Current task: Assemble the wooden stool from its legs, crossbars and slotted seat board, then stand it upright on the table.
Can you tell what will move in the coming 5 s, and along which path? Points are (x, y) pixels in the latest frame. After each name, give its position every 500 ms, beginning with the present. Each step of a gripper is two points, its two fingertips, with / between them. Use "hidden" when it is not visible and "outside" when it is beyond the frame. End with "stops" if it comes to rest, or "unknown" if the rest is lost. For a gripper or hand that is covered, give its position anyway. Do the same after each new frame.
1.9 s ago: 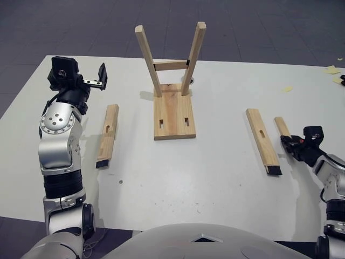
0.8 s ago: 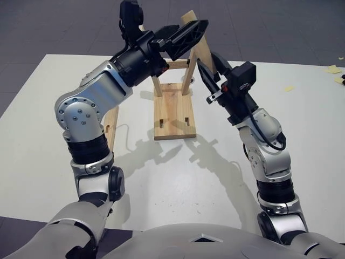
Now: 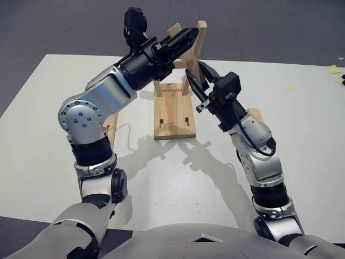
short wooden crossbar: (188, 56) (189, 56) (88, 51) (94, 107) (95, 111) (96, 114) (97, 117) (96, 116) stops
left gripper: (182, 29)/(198, 29) (185, 31)/(191, 31) (75, 30)/(82, 28) (84, 92)/(89, 91) (85, 97)/(91, 95) (87, 102)/(94, 100) (89, 106)/(96, 104) (85, 92)/(97, 91) (51, 50)/(90, 49) (43, 43)/(89, 42) (37, 42)/(83, 40)
right gripper: (186, 69)/(198, 60) (185, 69)/(198, 60) (197, 83)/(222, 68) (210, 91)/(244, 76) (211, 90)/(246, 76) (213, 90)/(248, 76) (214, 89)/(249, 75) (214, 87)/(249, 72) (212, 87)/(247, 71) stops

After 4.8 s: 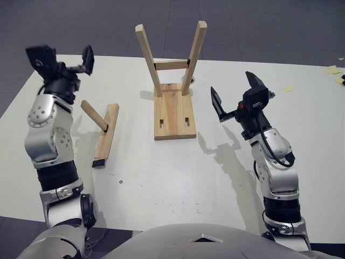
short wooden crossbar: (94, 115) (93, 116) (92, 117) (95, 116) (99, 117) (101, 117) (102, 117) hidden hidden (217, 3) (228, 5)
slotted wooden leg with black tip: (106, 135) (105, 136) (105, 136) (106, 136) (106, 136) (108, 135) (115, 120) (144, 46) (175, 10) (203, 29) (214, 33)
left gripper: (44, 46)/(89, 45) (27, 36)/(74, 34) (11, 25)/(60, 23) (53, 76)/(87, 79) (92, 127)/(116, 138) (97, 138)/(113, 149) (103, 126)/(114, 134) (135, 47)/(151, 50) (161, 12)/(179, 18) (177, 38)/(193, 57) (184, 44)/(200, 63)
right gripper: (211, 86)/(246, 71) (212, 84)/(247, 70) (212, 82)/(247, 68) (221, 94)/(256, 83) (221, 98)/(256, 89) (219, 97)/(254, 88) (221, 86)/(256, 78) (234, 32)/(275, 29) (245, 1)/(279, 0) (248, 4)/(265, 0) (247, 6)/(259, 0)

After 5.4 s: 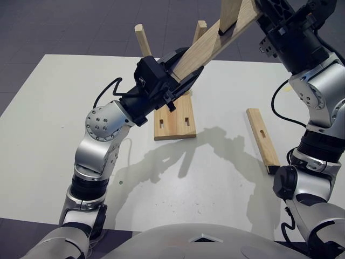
short wooden crossbar: (231, 6) (218, 27) (211, 50) (206, 73) (201, 88) (199, 91) (198, 93) (201, 89) (202, 87) (198, 95) (199, 95)
slotted wooden leg with black tip: (217, 38) (227, 49) (228, 63) (227, 78) (226, 86) (223, 82) (222, 80) (225, 76) (224, 73) (218, 77) (217, 76)
wooden stool seat with two legs attached: (172, 89) (172, 89) (172, 90) (170, 91) (170, 92) (169, 92) (168, 92) stops
left gripper: (189, 47)/(204, 66) (162, 29)/(184, 47) (136, 21)/(162, 30) (111, 15)/(139, 14) (98, 13)/(128, 6) (106, 16)/(134, 9) (112, 19)/(139, 13) (114, 21)/(142, 15) (118, 22)/(145, 16) (119, 21)/(146, 15) (121, 20)/(148, 15)
right gripper: (252, 0)/(260, 0) (247, 14)/(258, 16) (241, 33)/(253, 35) (236, 52)/(246, 54) (230, 63)/(241, 65) (224, 61)/(236, 61) (220, 58)/(232, 58) (223, 55)/(235, 55) (223, 52)/(234, 51) (214, 57)/(226, 54) (212, 56)/(225, 53)

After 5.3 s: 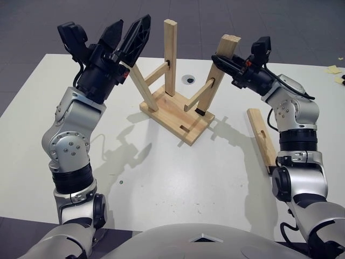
short wooden crossbar: (199, 95) (197, 97) (195, 98) (199, 98) (208, 97) (213, 96) stops
slotted wooden leg with black tip: (217, 76) (217, 80) (216, 84) (219, 83) (226, 81) (230, 79) stops
slotted wooden leg with black tip: (264, 141) (264, 141) (264, 141) (264, 141) (264, 141) (264, 141) (265, 141) (266, 140) (299, 32) (241, 21) (216, 34)
wooden stool seat with two legs attached: (166, 92) (168, 92) (170, 91) (172, 91) (174, 90) stops
left gripper: (122, 19)/(149, 15) (125, 20)/(152, 16) (127, 21)/(155, 17) (129, 23)/(156, 19) (129, 26)/(157, 22) (130, 29)/(157, 26) (132, 32)/(159, 29) (133, 33)/(161, 31) (119, 7)/(151, 6) (160, 0)/(191, 0) (189, 0)/(215, 0)
right gripper: (211, 56)/(224, 52) (212, 62)/(224, 58) (212, 67)/(224, 63) (232, 67)/(249, 64) (267, 64)/(292, 63) (252, 117)/(276, 118) (254, 130)/(272, 129) (256, 137)/(269, 134) (284, 27)/(308, 27) (226, 24)/(252, 8) (202, 43)/(226, 22)

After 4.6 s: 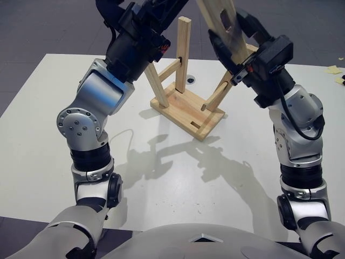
short wooden crossbar: (213, 96) (213, 96) (213, 96) (213, 96) (213, 96) (213, 96) (190, 104) (151, 114) (144, 110) (144, 107) (143, 105)
slotted wooden leg with black tip: (230, 79) (230, 79) (230, 79) (230, 79) (230, 79) (230, 79) (213, 92) (182, 113) (172, 113) (172, 112) (171, 110)
slotted wooden leg with black tip: (224, 24) (214, 36) (209, 40) (159, 15) (152, 2) (151, 29) (144, 38) (135, 33) (127, 27) (128, 29) (129, 30)
wooden stool seat with two legs attached: (176, 90) (176, 90) (176, 90) (176, 90) (176, 90) (176, 90) (170, 93) (164, 96) (167, 95) stops
left gripper: (171, 0)/(202, 0) (194, 0)/(219, 0) (192, 0)/(204, 0) (124, 0)/(134, 0) outside (118, 0)/(129, 0) (126, 0)/(135, 0) (116, 0)/(126, 0) (107, 0)/(117, 0) stops
right gripper: (209, 30)/(236, 10) (200, 46)/(224, 25) (197, 52)/(221, 32) (212, 56)/(237, 36) (284, 31)/(323, 26) (267, 55)/(302, 54) (227, 84)/(253, 74) (185, 117)/(200, 93) (176, 111)/(188, 87) (171, 112)/(183, 94) (166, 113)/(177, 100)

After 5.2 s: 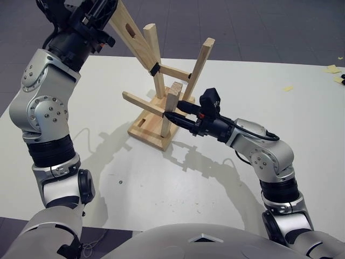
short wooden crossbar: (143, 104) (158, 99) (173, 94) (180, 98) (180, 99) (179, 99) (177, 100) (174, 102) stops
slotted wooden leg with black tip: (171, 110) (185, 109) (198, 107) (207, 106) (207, 107) (207, 107) (205, 108) (201, 110) stops
slotted wooden leg with black tip: (130, 30) (112, 42) (133, 67) (141, 73) (148, 76) (151, 78) (149, 78) (146, 79) (147, 81) (148, 83) (150, 83)
wooden stool seat with two legs attached: (168, 94) (180, 90) (192, 85) (199, 90) (198, 91) (197, 91) (196, 92) (193, 93) stops
left gripper: (110, 0)/(120, 0) (100, 13)/(110, 12) (123, 43)/(132, 42) (134, 50)/(143, 49) (141, 52)/(150, 52) (146, 55)/(155, 54) (145, 56)/(154, 56) (141, 58)/(151, 57) (140, 59)/(149, 59) (143, 61)/(152, 60) (146, 63)/(155, 62)
right gripper: (164, 113)/(175, 103) (179, 113)/(190, 103) (192, 110)/(204, 101) (200, 109)/(214, 97) (197, 110)/(216, 94) (198, 108)/(216, 94) (198, 106)/(212, 96) (194, 108)/(209, 98) stops

